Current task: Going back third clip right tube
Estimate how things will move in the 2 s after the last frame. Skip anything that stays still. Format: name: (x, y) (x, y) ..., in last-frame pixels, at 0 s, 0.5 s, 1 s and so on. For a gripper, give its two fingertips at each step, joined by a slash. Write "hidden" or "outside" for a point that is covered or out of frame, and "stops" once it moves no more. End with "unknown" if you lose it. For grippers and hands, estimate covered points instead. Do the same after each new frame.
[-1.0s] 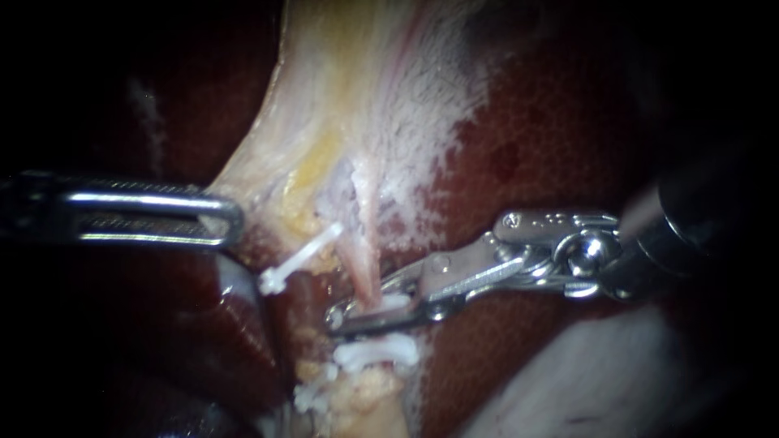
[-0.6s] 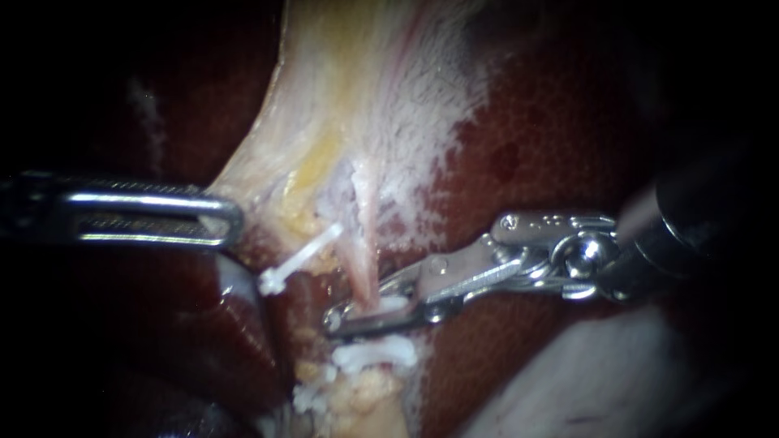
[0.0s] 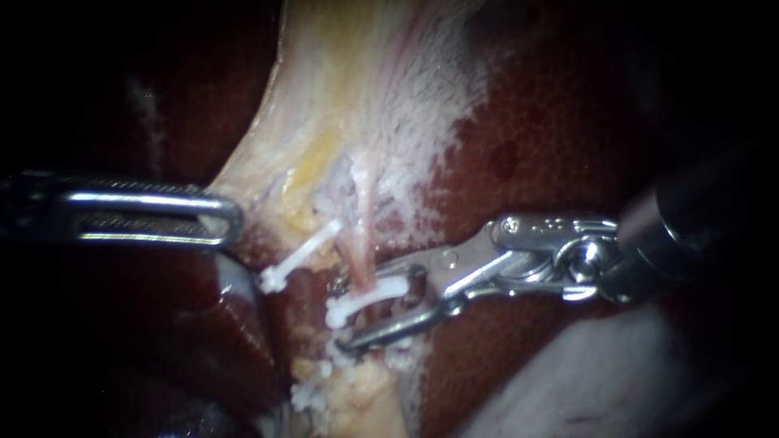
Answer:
white surgical clip: (365, 299) (364, 298) (364, 297) (370, 290) (376, 288)
white surgical clip: (299, 257) (298, 255) (296, 253) (311, 248) (337, 249)
left gripper: (240, 212)/(237, 235) (239, 211)/(236, 234) (235, 207)/(232, 231) (251, 210)/(250, 234) (280, 223)/(277, 244)
right gripper: (336, 286)/(341, 347) (380, 255)/(383, 328) (444, 212)/(447, 296) (456, 217)/(462, 301) (462, 221)/(469, 306)

